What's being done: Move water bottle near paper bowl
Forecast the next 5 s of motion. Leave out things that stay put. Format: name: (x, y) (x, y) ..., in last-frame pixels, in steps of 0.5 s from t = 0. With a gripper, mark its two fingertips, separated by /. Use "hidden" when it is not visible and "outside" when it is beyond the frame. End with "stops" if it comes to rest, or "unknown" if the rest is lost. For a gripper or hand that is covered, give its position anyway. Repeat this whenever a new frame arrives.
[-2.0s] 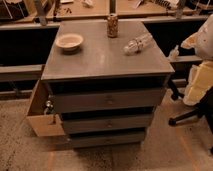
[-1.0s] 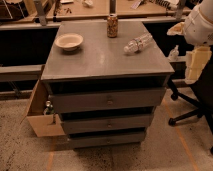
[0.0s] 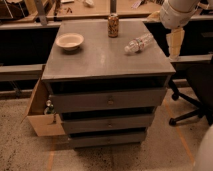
clear plastic water bottle: (139, 43) (139, 43) (139, 43) (139, 43) (139, 43) (139, 43) (139, 43) (139, 43) (139, 42) (139, 42) (133, 33)
robot gripper with yellow fingers: (147, 20)/(173, 58) (147, 23)/(174, 59) (147, 25)/(174, 59) (146, 27)/(173, 58) (142, 26)/(170, 54) (137, 26)/(166, 51) (132, 29)/(161, 51) (131, 34)/(155, 51) (131, 36)/(149, 49) (131, 37)/(143, 48) (125, 30)/(135, 40)

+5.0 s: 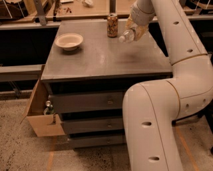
clear plastic water bottle: (133, 33) (124, 30) (120, 30) (113, 28) (107, 28) (103, 28) (100, 29) (96, 34) (95, 36) (92, 37) (88, 39)
robot gripper with yellow fingers: (125, 30)/(135, 40) (116, 27)/(126, 38) (112, 27)/(121, 39) (106, 25)/(115, 37) (100, 25)/(109, 37) (96, 25)/(104, 37) (93, 24)/(101, 38) (90, 29)/(99, 43) (89, 31)/(97, 45) (86, 32)/(95, 46) (82, 33)/(90, 47)

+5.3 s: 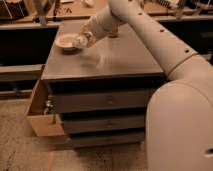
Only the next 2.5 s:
clear plastic water bottle: (86, 39) (83, 43) (82, 45) (82, 48) stops
robot gripper with yellow fingers: (79, 34)/(87, 47) (75, 37)/(85, 51) (73, 36)/(85, 52) (73, 24)/(96, 55) (76, 18)/(102, 54) (84, 11)/(107, 51)

